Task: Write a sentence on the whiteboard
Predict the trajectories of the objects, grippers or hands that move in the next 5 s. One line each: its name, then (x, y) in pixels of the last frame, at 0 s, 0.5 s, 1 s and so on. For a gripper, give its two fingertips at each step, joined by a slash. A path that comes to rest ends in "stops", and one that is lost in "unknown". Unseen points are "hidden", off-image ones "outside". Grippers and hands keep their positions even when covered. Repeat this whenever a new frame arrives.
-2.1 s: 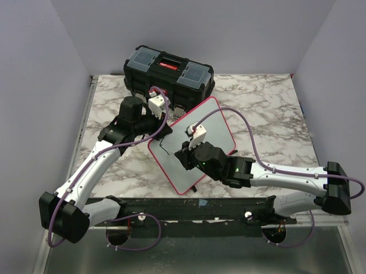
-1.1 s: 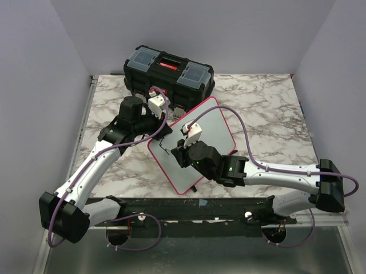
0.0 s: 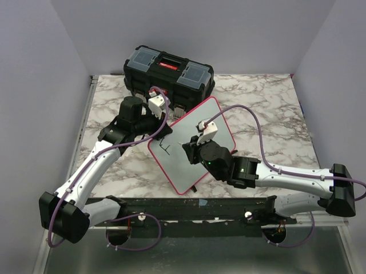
white marker pen: (185, 146) (191, 141) (187, 143) (182, 143) (180, 147) (183, 149) (183, 145) (183, 143) (185, 145) (189, 146) (189, 139)
robot's right gripper: (185, 144)/(186, 143) (190, 140)/(192, 139) (186, 142)/(187, 141) (182, 141)/(183, 141) (177, 143)/(179, 142) (182, 147)/(184, 146) (184, 143)/(185, 142) (181, 140)/(183, 139) (185, 143)/(186, 142) (189, 143)/(191, 143) (189, 137)/(190, 137)

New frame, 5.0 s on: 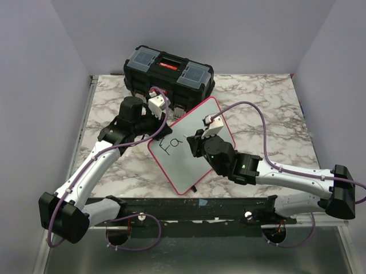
robot's right gripper: (189, 137)/(190, 137) (185, 138)/(187, 137) (186, 139)/(188, 139) (188, 142)/(190, 141) (190, 140)/(191, 140) (182, 134)/(184, 134) (183, 134)/(184, 134) (186, 132)/(188, 132) (191, 130)/(193, 130) (191, 132)/(193, 132) (191, 134)/(192, 133)

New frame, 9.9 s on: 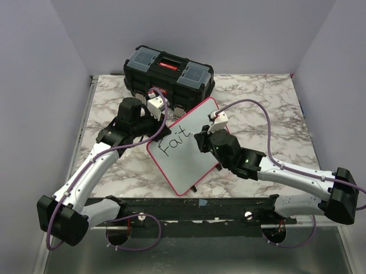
white marker pen: (197, 136) (198, 129) (194, 124) (196, 129) (199, 134) (198, 134) (196, 130) (197, 127) (200, 130) (206, 134) (200, 148)
robot's right gripper: (197, 134)/(198, 134) (198, 127)/(200, 127) (193, 122)/(195, 122) (196, 127)/(197, 127) (199, 133)/(200, 133) (198, 133)/(200, 133) (196, 129)/(197, 128) (197, 125)/(199, 125) (200, 127)/(201, 127) (206, 133)/(208, 133) (210, 135)/(212, 135)

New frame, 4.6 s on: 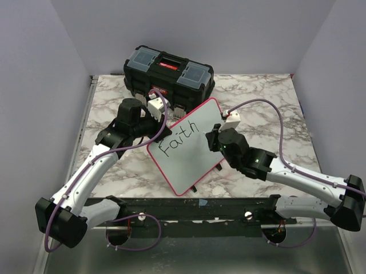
white marker pen: (208, 135) (198, 152) (188, 169) (178, 174) (172, 172) (172, 173) (172, 173) (173, 176) (175, 175) (171, 171) (166, 168)
robot's right gripper: (208, 133)/(210, 133) (208, 139)/(209, 138) (191, 165)/(192, 164) (174, 177)/(175, 176) (169, 170)/(171, 169) (170, 168)/(172, 167) (172, 167)/(174, 166) (173, 174)/(174, 173) (176, 174)/(178, 173) (173, 166)/(175, 165) (165, 167)/(166, 166)

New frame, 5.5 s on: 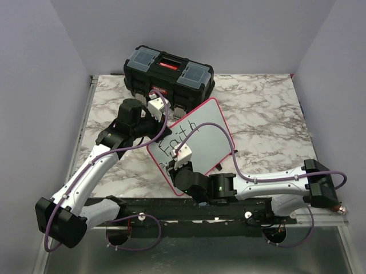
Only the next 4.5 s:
white marker pen: (168, 168) (175, 165) (176, 166) (176, 168) (178, 173) (176, 169) (178, 166) (182, 168) (187, 169) (195, 159)
robot's right gripper: (168, 165)/(170, 164) (177, 162)/(179, 161) (176, 162)/(178, 161) (175, 166)/(177, 165) (177, 170)/(179, 169) (175, 166)/(177, 166) (178, 162)/(180, 161) (182, 166)/(184, 165) (186, 168)/(188, 167) (192, 154)/(193, 154)

